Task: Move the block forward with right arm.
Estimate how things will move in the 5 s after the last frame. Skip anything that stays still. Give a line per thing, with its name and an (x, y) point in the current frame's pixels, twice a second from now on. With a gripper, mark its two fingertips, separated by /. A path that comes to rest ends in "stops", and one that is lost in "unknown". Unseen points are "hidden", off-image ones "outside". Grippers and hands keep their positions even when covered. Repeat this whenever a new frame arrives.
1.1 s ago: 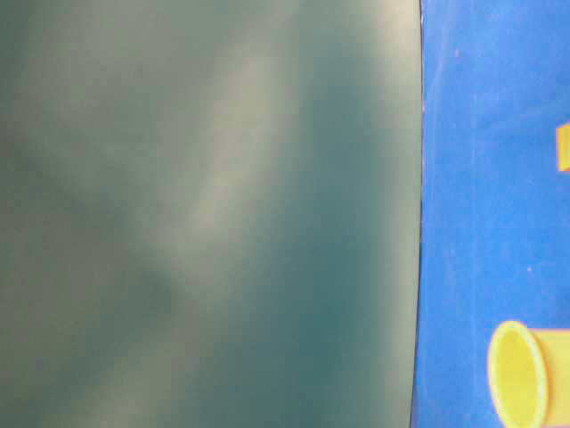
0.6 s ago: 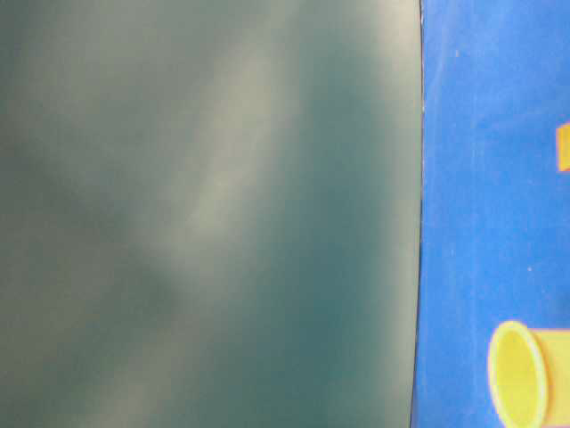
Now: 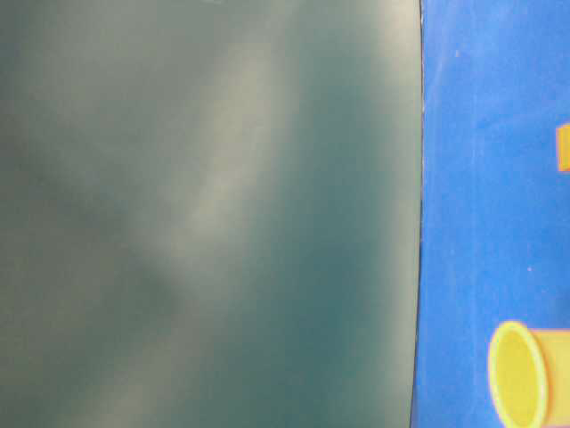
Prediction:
orange block: (567, 147) (567, 147) (567, 147) (567, 147) (567, 147) (567, 147) (567, 147) (500, 130) (363, 79) (269, 36) (225, 2)
black robot gripper: outside (289, 45)/(281, 57) (386, 83)/(370, 96) (483, 117)/(457, 130) (557, 130)/(526, 145) (568, 144)/(551, 162) (568, 143)/(568, 155) (528, 126)/(514, 140) (393, 75)/(379, 93) (299, 19)/(288, 52) (261, 1)/(255, 4)

